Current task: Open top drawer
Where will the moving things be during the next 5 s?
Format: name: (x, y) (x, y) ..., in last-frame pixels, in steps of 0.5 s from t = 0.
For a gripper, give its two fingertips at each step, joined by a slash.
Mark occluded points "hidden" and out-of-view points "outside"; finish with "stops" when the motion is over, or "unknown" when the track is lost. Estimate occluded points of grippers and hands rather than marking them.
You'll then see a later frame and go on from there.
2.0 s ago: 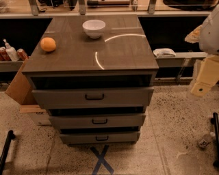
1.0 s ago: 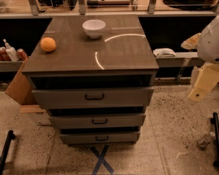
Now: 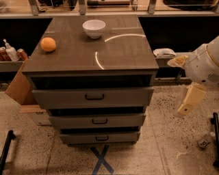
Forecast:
robot gripper with yellow fingers: (168, 63)/(177, 116) (156, 77)/(166, 125) (150, 85)/(160, 130) (145, 89)/(155, 132) (139, 89)/(150, 131) (133, 85)/(143, 126) (131, 84)/(140, 124) (129, 83)/(137, 121) (127, 82)/(134, 119) (125, 83)/(131, 116) (124, 90)/(128, 110)

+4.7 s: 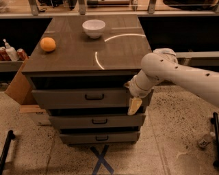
grey top drawer: (93, 92) (93, 95) (93, 100) (92, 104) (92, 104) (92, 103) (92, 104) (92, 104) (92, 104) (92, 106) (92, 109)
robot gripper with yellow fingers: (124, 85)/(130, 115) (124, 92)/(127, 108) (125, 101)/(127, 110) (126, 107)/(128, 115) (126, 107)/(128, 116) (124, 103)/(128, 118) (123, 96)/(131, 125) (121, 93)/(135, 132) (120, 98)/(135, 137) (120, 107)/(128, 133) (120, 112)/(129, 136)

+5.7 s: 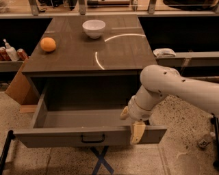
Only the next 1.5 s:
robot gripper with yellow fingers: (121, 119)/(133, 144) (126, 107)/(140, 139) (130, 96)/(148, 135) (133, 89)/(153, 132)

